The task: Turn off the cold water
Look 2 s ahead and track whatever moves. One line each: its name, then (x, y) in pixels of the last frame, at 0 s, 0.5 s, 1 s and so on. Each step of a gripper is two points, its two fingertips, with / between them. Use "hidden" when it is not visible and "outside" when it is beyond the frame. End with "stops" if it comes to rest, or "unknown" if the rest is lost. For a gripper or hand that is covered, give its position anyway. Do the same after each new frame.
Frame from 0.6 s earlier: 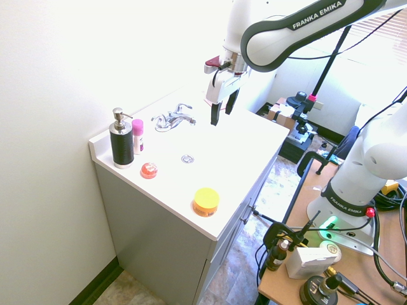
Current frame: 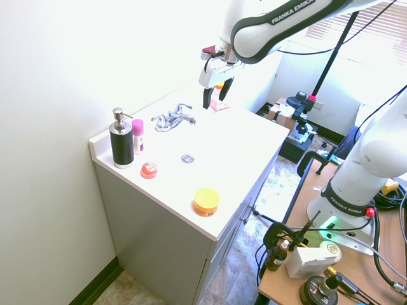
robot gripper: (206, 109)/(221, 100) (193, 107)/(209, 100) (186, 107)/(202, 99) (189, 104)/(205, 96) (189, 100)/(204, 93)

